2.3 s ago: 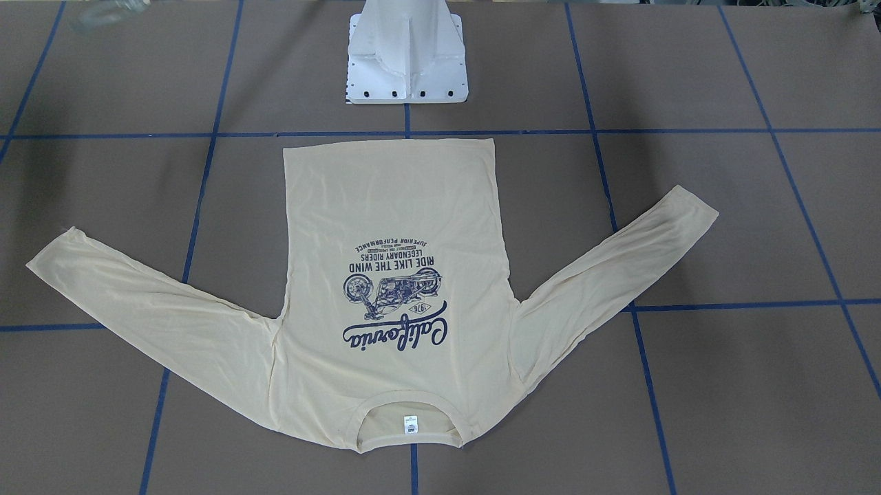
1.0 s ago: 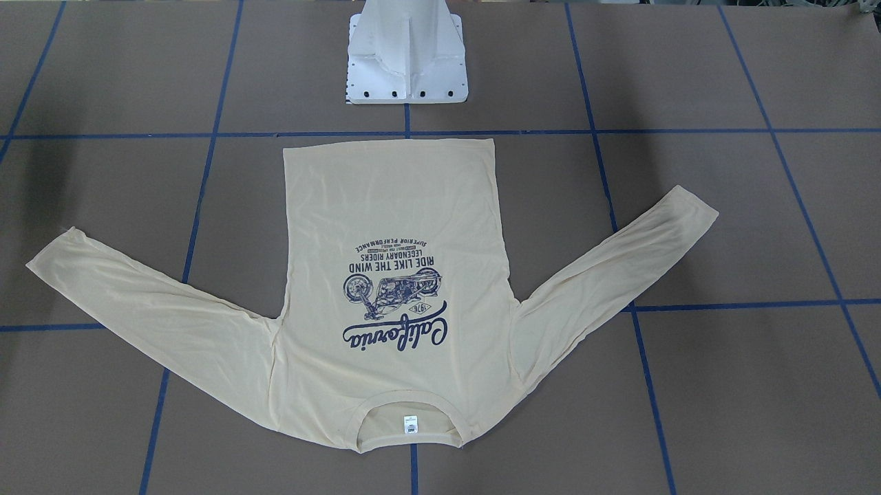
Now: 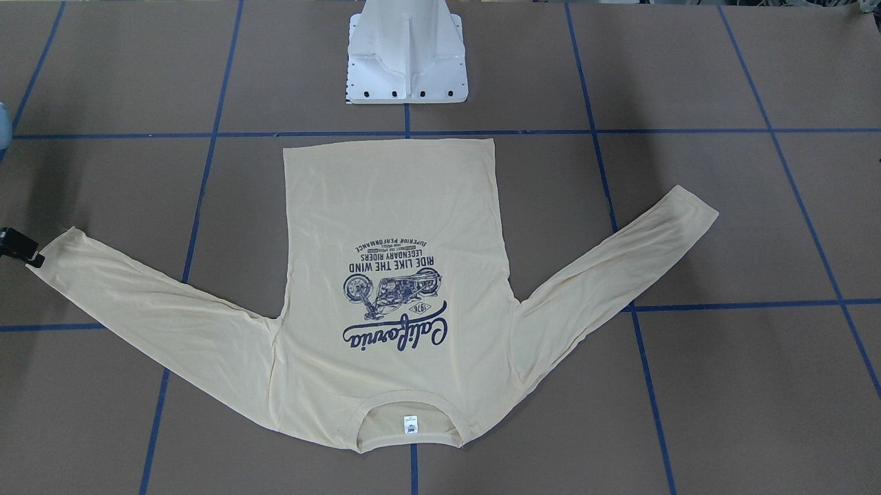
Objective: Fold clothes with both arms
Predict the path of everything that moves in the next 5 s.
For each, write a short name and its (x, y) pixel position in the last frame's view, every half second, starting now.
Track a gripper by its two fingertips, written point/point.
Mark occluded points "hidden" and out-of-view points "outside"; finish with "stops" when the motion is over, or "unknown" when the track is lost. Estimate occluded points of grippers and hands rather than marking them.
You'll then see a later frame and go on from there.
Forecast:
robot's right gripper: (44, 263)/(4, 260) (56, 263)/(17, 261) (60, 268)/(27, 265) (55, 267)/(28, 264) (50, 265)/(21, 263) (41, 266)/(22, 264) (42, 267)/(23, 265) (34, 266)/(32, 266) (38, 258)/(38, 258) (107, 253)/(107, 253) (259, 249)/(259, 249)

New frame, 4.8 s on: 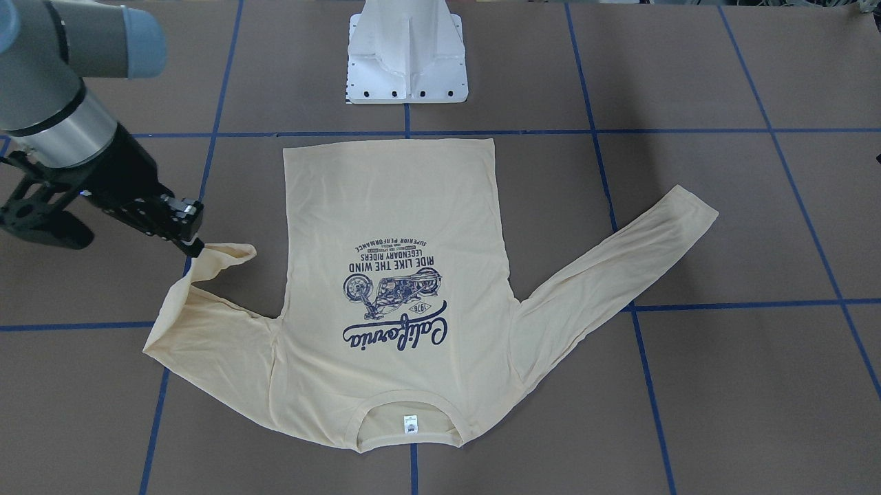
cream long-sleeved printed shirt: (399, 298) (406, 297) (412, 296) stops
robot's left gripper: outside outside outside/(880, 166) outside/(879, 166) (877, 186)/(835, 170) (813, 195)/(775, 183) (779, 206)/(741, 200) (751, 211)/(718, 207) (740, 220)/(714, 217) (725, 218)/(705, 216) (724, 219)/(706, 217)
robot's right gripper: (190, 253)/(190, 253) (357, 245)/(357, 245) (505, 265)/(505, 265) (551, 280)/(533, 281) (578, 259)/(519, 257) (441, 232)/(388, 224) (330, 218)/(283, 208) (291, 210)/(246, 201) stops

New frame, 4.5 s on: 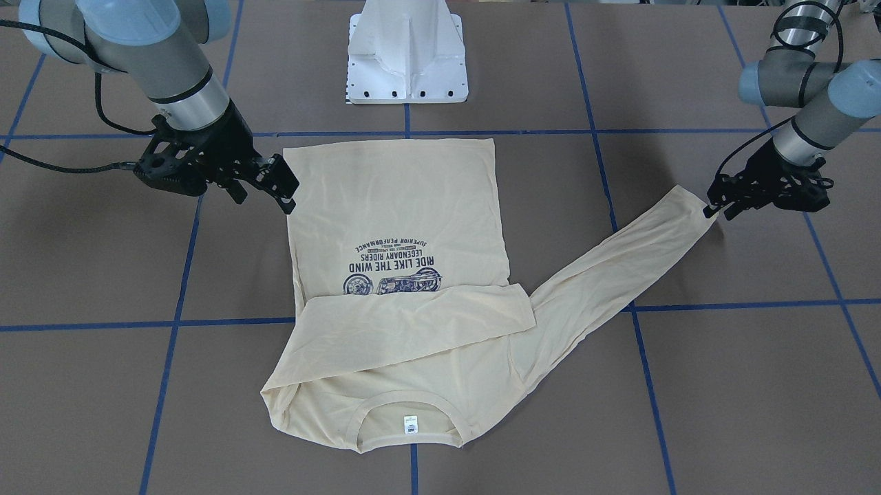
robot's left gripper: (725, 218)/(705, 216) (724, 219)/(706, 217) (724, 219)/(706, 217) (722, 219)/(706, 217) (712, 218)/(710, 218) (693, 209)/(693, 209) (604, 224)/(604, 224) (483, 264)/(483, 264) (392, 288)/(392, 288) (355, 293)/(355, 293) (323, 284)/(323, 284)
robot's right gripper: (290, 211)/(245, 201) (290, 211)/(246, 201) (291, 210)/(246, 201) (292, 211)/(247, 202) (292, 212)/(247, 202) (284, 214)/(240, 204) (247, 226)/(201, 216) (168, 243)/(119, 233) (123, 259)/(73, 248) (115, 263)/(64, 251) (115, 264)/(64, 252)

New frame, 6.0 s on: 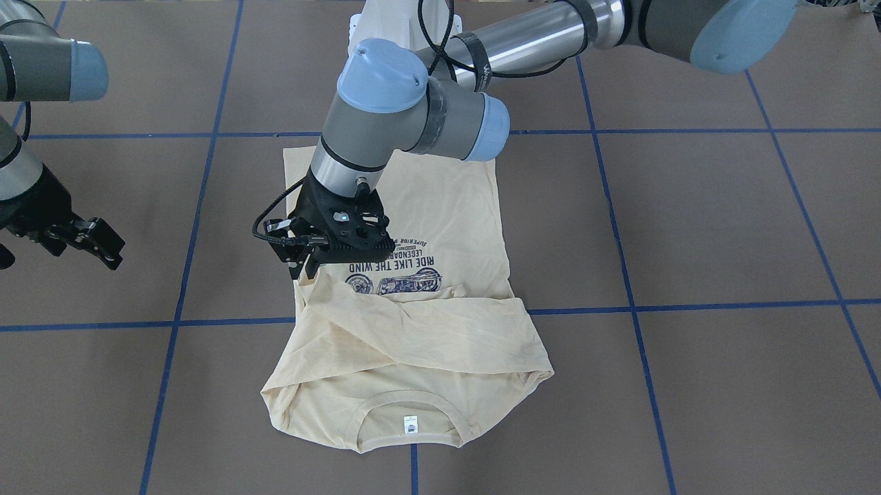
robot's left gripper: (301, 275)/(298, 275) (329, 264)/(276, 263) (403, 211)/(354, 201) (451, 204)/(407, 193) (461, 208)/(417, 198) stops
robot's right gripper: (116, 264)/(65, 252) (127, 264)/(74, 251) (227, 237)/(185, 223) (298, 178)/(266, 164) (301, 157)/(274, 145) (302, 156)/(276, 144) (301, 156)/(276, 145) (300, 157)/(276, 146) (298, 158)/(277, 148) stops

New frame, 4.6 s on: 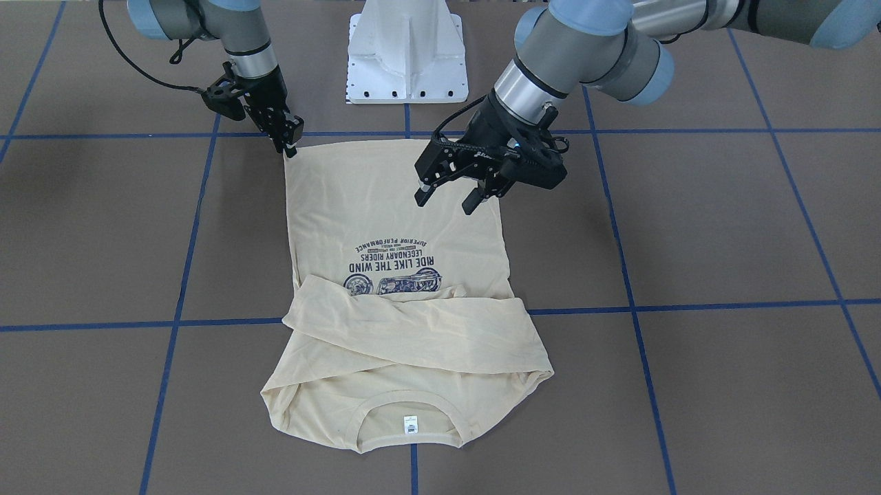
cream long-sleeved printed shirt: (401, 300) (401, 300) (401, 300) (401, 300) (395, 288) (391, 280) stops
robot's left gripper: (463, 212)/(419, 203) (463, 212)/(419, 203) (462, 212)/(419, 203) (465, 214)/(422, 206) (475, 188)/(434, 188) (489, 148)/(457, 152) (503, 130)/(469, 139) (496, 119)/(465, 129) (491, 123)/(469, 131) stops
robot's right gripper: (293, 156)/(283, 152) (294, 156)/(283, 151) (293, 154)/(287, 151) (290, 148)/(290, 148) (282, 131)/(282, 131) (284, 118)/(283, 118) stops

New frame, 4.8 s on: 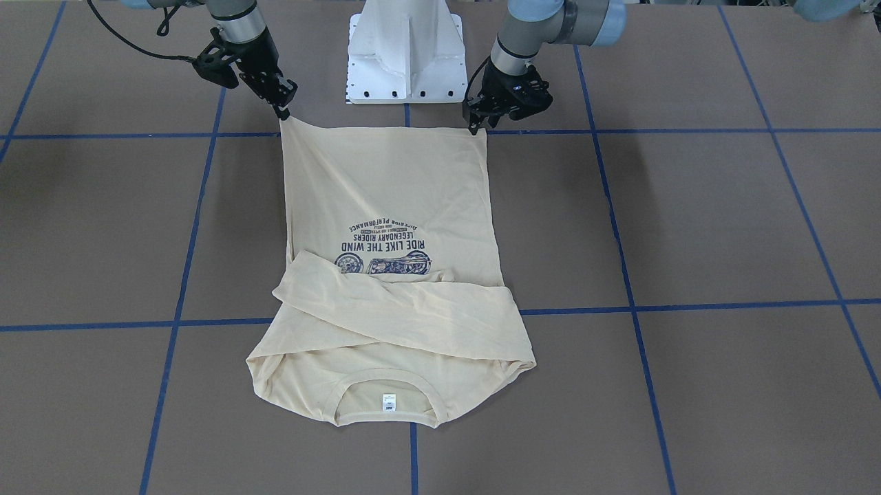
cream long-sleeved printed shirt: (391, 278) (391, 278) (390, 272) (387, 255) (384, 244) (386, 266) (387, 288) (388, 300) stops
robot's left gripper: (489, 128)/(471, 134) (481, 130)/(478, 131) (476, 119)/(476, 119) (478, 85)/(478, 85) (476, 68)/(476, 68) (504, 140)/(504, 140) (520, 202)/(520, 202) (523, 248)/(523, 248) (537, 264)/(537, 264) (533, 241)/(533, 241) (532, 212)/(532, 212)
robot's right gripper: (285, 118)/(285, 118) (286, 118)/(286, 118) (287, 117)/(286, 116) (279, 91)/(278, 91) (270, 95)/(270, 94) (275, 180)/(275, 180) (237, 247)/(237, 247) (240, 306)/(240, 306) (235, 319)/(235, 319) (224, 268)/(223, 267) (222, 230)/(221, 229)

